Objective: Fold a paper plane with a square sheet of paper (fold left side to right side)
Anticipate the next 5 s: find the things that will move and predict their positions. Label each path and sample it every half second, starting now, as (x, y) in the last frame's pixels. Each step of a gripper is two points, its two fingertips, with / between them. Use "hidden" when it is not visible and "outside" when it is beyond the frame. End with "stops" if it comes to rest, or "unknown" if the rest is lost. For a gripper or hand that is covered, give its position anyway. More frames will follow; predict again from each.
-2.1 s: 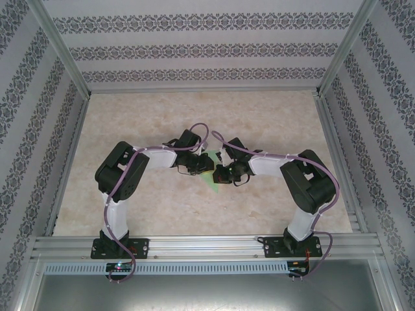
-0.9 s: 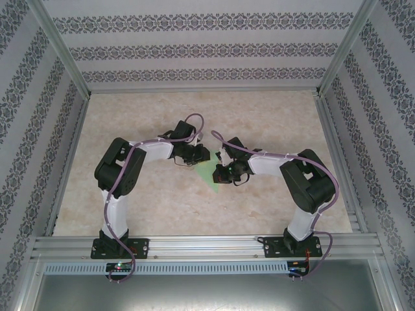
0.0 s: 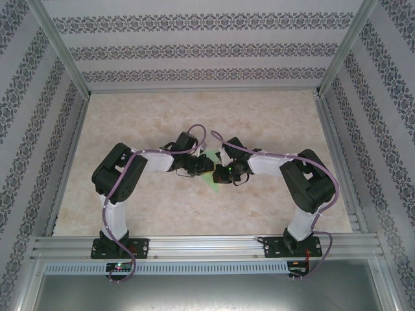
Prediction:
green folded paper: (210, 168) (210, 168) (210, 168) (211, 167) (212, 167) (213, 167) (213, 168) (213, 167) (213, 168) (213, 163) (212, 143)
robot's left gripper: (212, 171)/(215, 170) (212, 171)/(214, 170) (208, 159)/(211, 158) (208, 152)/(211, 151) (200, 141)/(202, 140) (187, 145)/(192, 142) (200, 161)/(206, 158) (203, 159)/(211, 155) (209, 157)/(216, 153) (215, 153)/(216, 152) (213, 124)/(213, 124)
robot's right gripper: (216, 181)/(216, 181) (216, 181)/(216, 181) (216, 181)/(216, 181) (216, 179)/(216, 179) (217, 179)/(217, 179) (221, 167)/(230, 167) (218, 168)/(226, 169) (220, 168)/(220, 168) (221, 168)/(222, 168) (230, 163)/(237, 165) (240, 150)/(248, 156)

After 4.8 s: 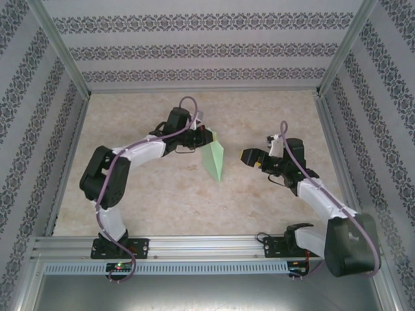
green folded paper: (213, 155) (211, 124) (213, 127) (215, 129) (217, 132) (216, 132) (217, 144) (220, 161) (220, 165) stops
robot's left gripper: (214, 139)/(215, 139) (211, 108)/(211, 108) (214, 104)/(214, 104) (214, 111)/(214, 111) (210, 115)/(215, 112) (162, 127)/(177, 124) (131, 144)/(149, 139) (133, 145)/(153, 140) (155, 152)/(174, 146) (194, 160)/(207, 154) (211, 157)/(217, 154)
robot's right gripper: (240, 155)/(252, 160) (231, 151)/(237, 155) (216, 147)/(217, 151) (217, 143)/(217, 145) (219, 148)/(220, 149) (224, 154)/(225, 154) (233, 153)/(234, 152) (226, 177)/(229, 167) (214, 190)/(230, 172) (230, 158)/(249, 158) (234, 155)/(250, 158)

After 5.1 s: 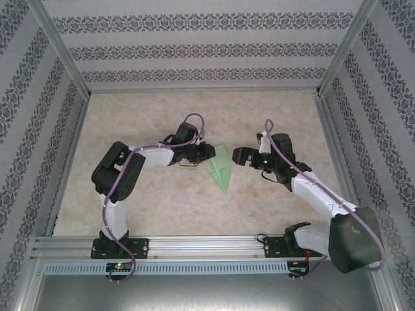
green folded paper: (220, 167) (210, 168) (211, 171) (212, 173) stops
robot's left gripper: (212, 156)/(216, 155) (205, 156)/(205, 156) (205, 157)/(205, 157) (205, 159)/(206, 159) (190, 154)/(201, 155) (202, 179)/(216, 186) (208, 183)/(222, 191) (207, 187)/(217, 193) (207, 189)/(212, 192) (206, 189)/(212, 193) (205, 183)/(217, 191)
robot's right gripper: (233, 154)/(249, 157) (223, 153)/(232, 156) (217, 156)/(221, 157) (218, 158)/(219, 159) (224, 165)/(224, 165) (221, 163)/(221, 163) stops

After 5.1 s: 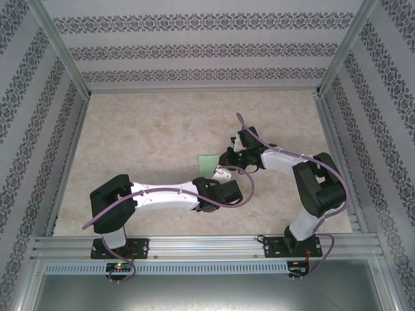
robot's left gripper: (205, 184)/(217, 192) (206, 192)/(214, 198) (206, 193)/(211, 197) (206, 193)/(209, 196) (200, 191)/(210, 198) (183, 183)/(196, 184) (196, 184)/(208, 184) (204, 183)/(211, 183) (208, 180)/(209, 180) (207, 176)/(207, 176) (208, 173)/(208, 173)
robot's right gripper: (219, 164)/(219, 164) (219, 164)/(219, 164) (219, 164)/(219, 164) (219, 164)/(219, 164) (219, 164)/(219, 164) (219, 164)/(219, 164) (218, 164)/(219, 164) (218, 164)/(218, 165) (224, 161)/(233, 167) (227, 167)/(233, 172) (215, 170)/(217, 174)

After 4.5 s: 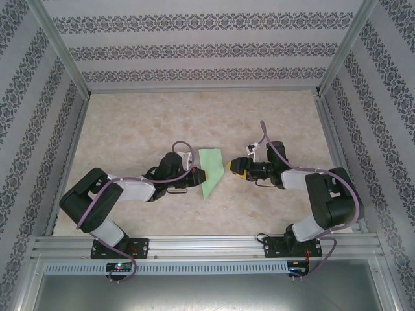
robot's left gripper: (207, 176)/(207, 176) (208, 173)/(208, 173) (207, 177)/(207, 177) (204, 180)/(210, 179) (194, 175)/(207, 178) (205, 187)/(218, 193) (207, 188)/(215, 192) (207, 187)/(214, 191) (200, 188)/(211, 195) (198, 186)/(212, 195) (201, 183)/(213, 192)
robot's right gripper: (227, 167)/(233, 172) (215, 171)/(217, 174) (214, 170)/(215, 171) (219, 172)/(219, 172) (219, 173)/(219, 173) (217, 172)/(217, 172) (215, 172)/(215, 172) (216, 172)/(217, 172) (214, 170)/(214, 170) (211, 166)/(211, 166) (212, 168)/(212, 168)

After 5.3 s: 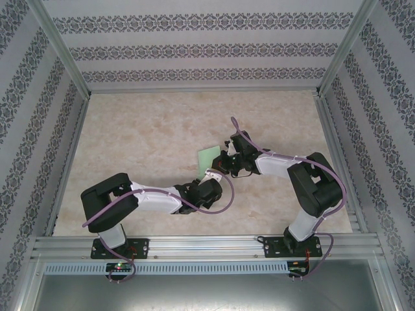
robot's left gripper: (203, 185)/(213, 191) (206, 185)/(212, 188) (206, 187)/(209, 189) (205, 185)/(211, 190) (208, 183)/(212, 185) (210, 183)/(211, 184) (207, 175)/(208, 175) (211, 175)/(212, 175) (207, 175)/(208, 175) stops
robot's right gripper: (212, 168)/(212, 168) (212, 168)/(215, 169) (214, 154)/(219, 158) (218, 160)/(218, 160) (219, 161)/(219, 161) (222, 150)/(229, 153) (234, 155)/(245, 159) (224, 161)/(234, 164) (219, 162)/(229, 165) (214, 164)/(221, 167) (213, 160)/(220, 164)

